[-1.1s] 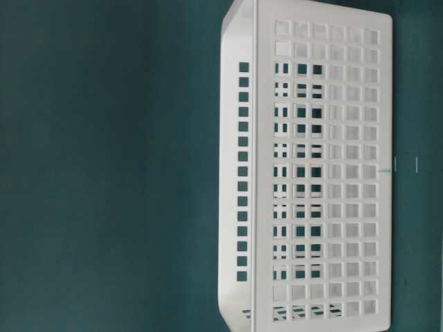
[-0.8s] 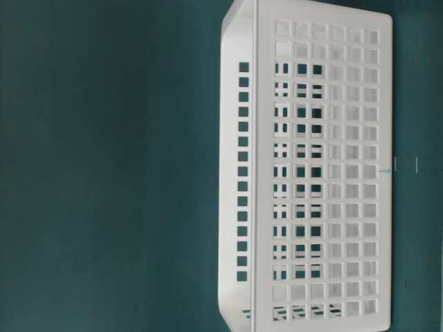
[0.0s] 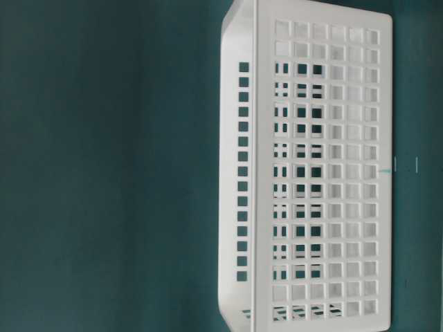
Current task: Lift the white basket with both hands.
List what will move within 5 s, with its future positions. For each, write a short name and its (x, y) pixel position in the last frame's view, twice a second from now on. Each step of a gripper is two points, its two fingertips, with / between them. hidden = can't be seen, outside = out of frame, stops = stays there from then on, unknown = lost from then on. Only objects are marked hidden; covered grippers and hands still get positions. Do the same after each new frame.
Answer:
white plastic basket: (305, 165) (305, 165) (305, 165) (305, 165) (305, 165) (305, 165) (305, 165) (305, 165) (305, 165) (297, 165) (291, 167)
right gripper: outside outside outside (197, 8)/(197, 12) (220, 44)/(220, 47) (252, 32)/(251, 35) (291, 53)/(290, 56) (304, 38)/(291, 46) (310, 28)/(287, 40) (303, 28)/(279, 40) (295, 28)/(271, 40)
left gripper: outside outside outside (171, 331)/(170, 327) (175, 311)/(174, 307) (233, 303)/(231, 299) (296, 291)/(294, 287) (303, 301)/(291, 294) (306, 308)/(286, 299) (298, 309)/(278, 299) (294, 315)/(274, 305)

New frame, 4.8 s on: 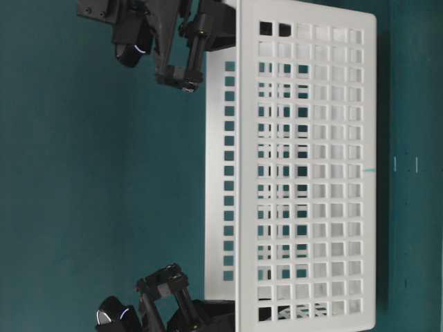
white plastic basket: (291, 166) (291, 169) (295, 172) (322, 171) (339, 168) (344, 167) (344, 166) (345, 167) (345, 168) (345, 168) (330, 169)
right gripper: (296, 29)/(272, 41) (295, 27)/(270, 39) (299, 23)/(271, 36) (330, 5)/(301, 15) (358, 0)/(326, 3) (375, 0)/(339, 0) (382, 0)/(344, 0) (383, 0)/(348, 0) (384, 0)/(351, 0) (351, 19)/(346, 22) (234, 13)/(233, 18)
left gripper: (291, 309)/(271, 299) (297, 321)/(278, 311) (305, 331)/(286, 323) outside outside outside outside outside (353, 331)/(339, 331) (341, 317)/(337, 313) (223, 330)/(221, 330)

